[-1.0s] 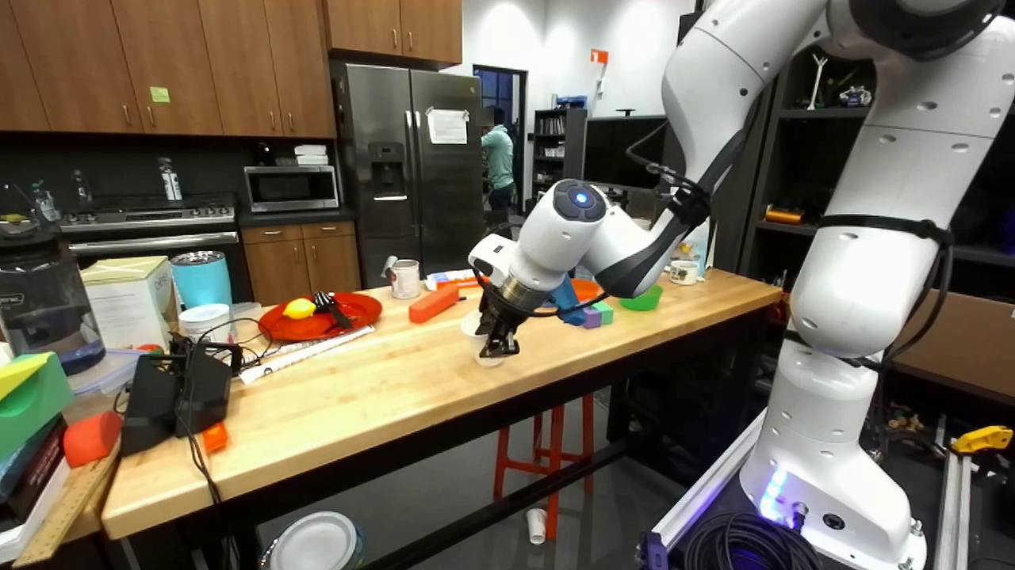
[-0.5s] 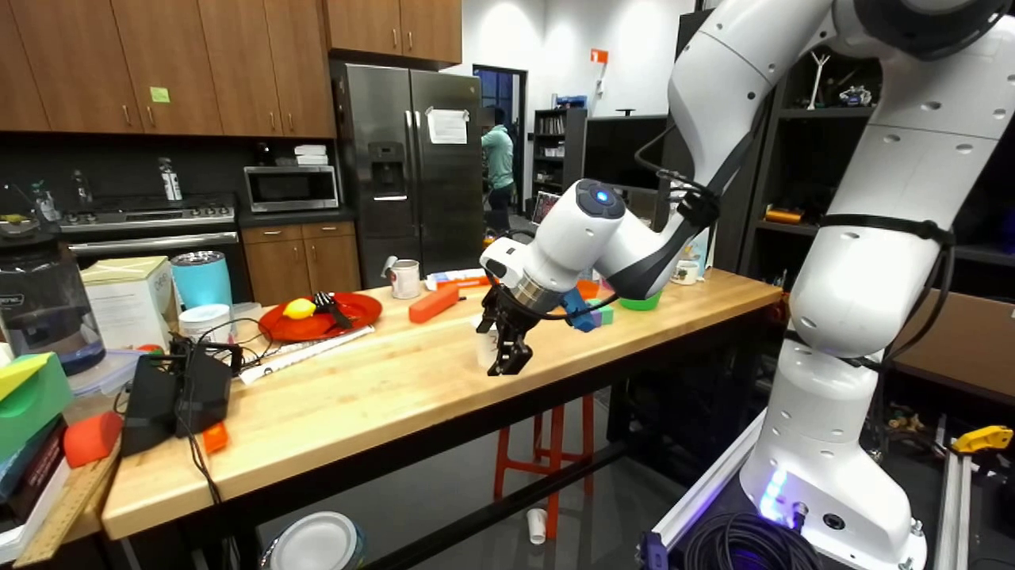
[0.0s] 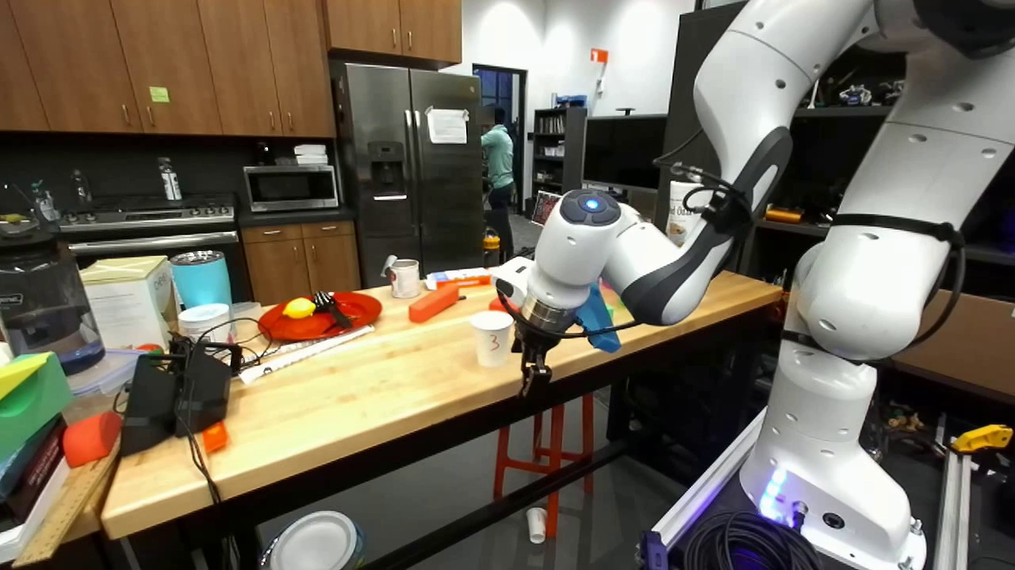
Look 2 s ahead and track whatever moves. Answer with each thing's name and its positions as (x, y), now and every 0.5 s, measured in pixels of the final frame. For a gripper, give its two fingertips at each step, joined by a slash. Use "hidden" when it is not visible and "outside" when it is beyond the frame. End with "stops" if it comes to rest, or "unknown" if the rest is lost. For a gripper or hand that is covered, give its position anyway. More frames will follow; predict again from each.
gripper: (515, 355)/(521, 398) (515, 357)/(521, 402) (524, 373)/(528, 424) (520, 379)/(523, 435) (500, 374)/(506, 428)

